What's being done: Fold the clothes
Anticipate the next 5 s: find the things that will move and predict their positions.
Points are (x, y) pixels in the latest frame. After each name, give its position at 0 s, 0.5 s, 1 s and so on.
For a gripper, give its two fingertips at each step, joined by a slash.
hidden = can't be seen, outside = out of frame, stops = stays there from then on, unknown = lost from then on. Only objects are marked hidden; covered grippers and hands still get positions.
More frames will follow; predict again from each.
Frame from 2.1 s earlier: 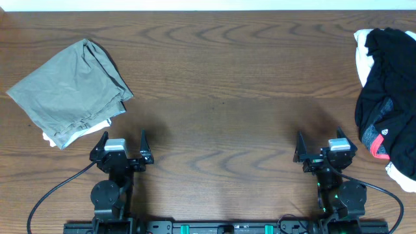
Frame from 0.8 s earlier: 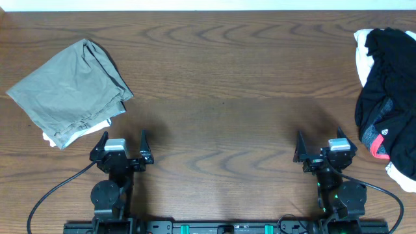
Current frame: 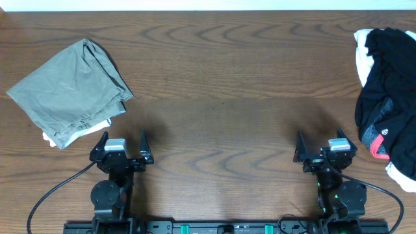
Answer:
black t-shirt with white logo: (392, 101) (392, 101) (392, 101) (392, 101) (392, 101) (392, 101) (392, 101) (385, 92) (341, 91) (307, 92) (300, 92)
robot's left gripper: (107, 133)/(143, 132) (108, 134)/(142, 132) (97, 132)/(134, 127) (102, 128)/(139, 124) (107, 128)/(144, 124) (107, 128)/(144, 124) (107, 128)/(144, 124) (107, 127)/(144, 124) (107, 127)/(144, 124) (108, 127)/(144, 123) (112, 119)/(148, 116)
robot's right gripper: (301, 132)/(337, 129) (300, 132)/(335, 129) (301, 132)/(337, 128) (297, 113)/(332, 108) (393, 102)/outside (415, 135)/outside (410, 142)/(411, 145) (387, 91)/(387, 91) (274, 88)/(275, 88) (222, 70)/(229, 68) (278, 95)/(291, 96)

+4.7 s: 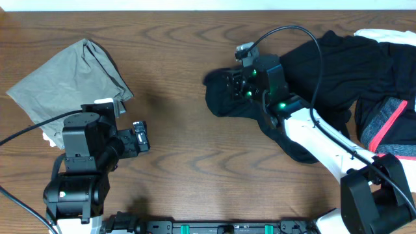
black t-shirt with white logo: (300, 91) (300, 92) (300, 93) (300, 93) (294, 93) (265, 91) (253, 90) (247, 90) stops
robot's left gripper: (109, 127)/(145, 123) (125, 107)/(158, 105) (184, 92)/(203, 90) (206, 114)/(224, 109) (220, 110)/(221, 109) (172, 81)/(172, 80) (158, 78)/(176, 62) (189, 132)/(218, 127) (215, 153)/(242, 142) (220, 160)/(235, 151) (228, 156)/(243, 148)
robot's right gripper: (225, 75)/(234, 73) (298, 106)/(313, 109) (305, 115)/(321, 118) (304, 114)/(321, 117) (304, 115)/(321, 119) (302, 117)/(319, 120) (301, 118)/(320, 121) stops

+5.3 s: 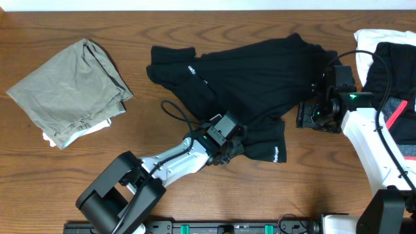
black t-shirt with white logo: (247, 90) (247, 90) (247, 90) (247, 90) (246, 91) (245, 91) (240, 94) (234, 98) (227, 102) (224, 104) (223, 104)
robot's left gripper: (234, 152)/(243, 147) (232, 155)/(246, 148) (229, 161)/(243, 154) (226, 164)/(239, 157) (234, 154)/(246, 147) (236, 152)/(237, 152) (178, 156)/(179, 155) (152, 147)/(152, 147) stops
robot's right gripper: (299, 119)/(321, 123) (299, 119)/(321, 123) (299, 119)/(321, 123) (299, 119)/(321, 123) (299, 120)/(321, 123) (299, 121)/(321, 124) (299, 116)/(321, 119) (322, 118)/(346, 127) (308, 125)/(330, 134) (295, 130)/(315, 136) (302, 141)/(302, 141)

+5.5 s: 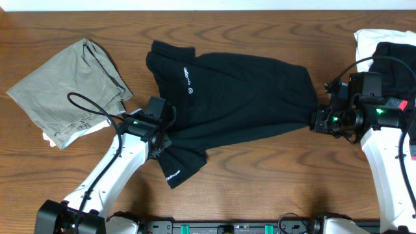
black t-shirt with white logo: (222, 103) (222, 103) (222, 103) (222, 103) (222, 103) (222, 103) (222, 103) (222, 103) (222, 103) (222, 103) (230, 110)
robot's left gripper: (151, 146)/(152, 146) (151, 146)/(152, 146) (151, 146)/(152, 146) (151, 145)/(152, 145) (151, 145)/(152, 145) (151, 145)/(152, 144) (152, 145)/(152, 144) (152, 145)/(152, 144) (152, 145)/(152, 144) (152, 144)/(152, 144) (146, 134)/(147, 133)
robot's right gripper: (313, 120)/(313, 120) (308, 123)/(308, 123) (297, 105)/(300, 106) (293, 112)/(301, 116) (295, 112)/(304, 115) (293, 113)/(302, 114) (293, 110)/(305, 110) (295, 108)/(305, 108) (295, 106)/(301, 106) (298, 106)/(298, 106) (323, 94)/(323, 94)

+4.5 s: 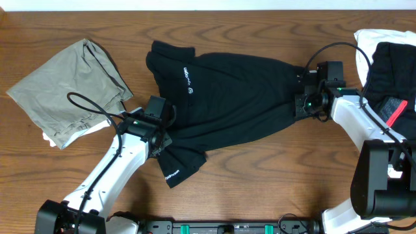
black t-shirt with white logo: (222, 103) (230, 110) (238, 116) (242, 116) (234, 87) (226, 58) (229, 77) (234, 103) (236, 106) (238, 109) (237, 112)
robot's left gripper: (152, 144)/(152, 144) (146, 134)/(147, 133) (135, 110)/(136, 110) (125, 94)/(126, 93) (166, 28)/(167, 27) (131, 26)/(132, 26) (147, 121)/(148, 121) (170, 158)/(171, 158) (165, 158)/(165, 157) (161, 163)/(163, 162) (156, 152)/(172, 148)
robot's right gripper: (298, 106)/(298, 106) (323, 94)/(323, 94) (365, 84)/(365, 84) (380, 72)/(380, 72) (352, 43)/(352, 43) (383, 35)/(383, 35) (344, 115)/(344, 115) (351, 131)/(351, 131) (353, 133)/(353, 133) (359, 137)/(359, 137) (361, 137)/(361, 137)

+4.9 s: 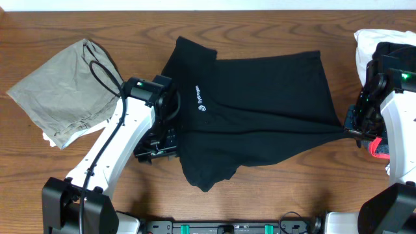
black t-shirt with white logo: (237, 112) (237, 112) (237, 112) (235, 107) (233, 99) (233, 102) (233, 104) (233, 104) (234, 111) (236, 104) (239, 98)
robot's left gripper: (154, 161)/(170, 157) (160, 129)/(173, 126) (173, 136)/(182, 135) (164, 132)/(173, 130) (154, 115)/(164, 112) (140, 127)/(158, 121) (171, 176)/(187, 169) (183, 170)/(195, 164) (183, 177)/(184, 177) (168, 154)/(169, 153) (162, 125)/(163, 125)
robot's right gripper: (360, 137)/(360, 137) (361, 137)/(361, 137) (361, 137)/(361, 137) (359, 137)/(359, 137) (356, 136)/(356, 136) (356, 135)/(356, 135) (356, 134)/(356, 134) (356, 134)/(356, 134) (356, 133)/(356, 133) (353, 134)/(353, 134) (352, 126)/(353, 127)

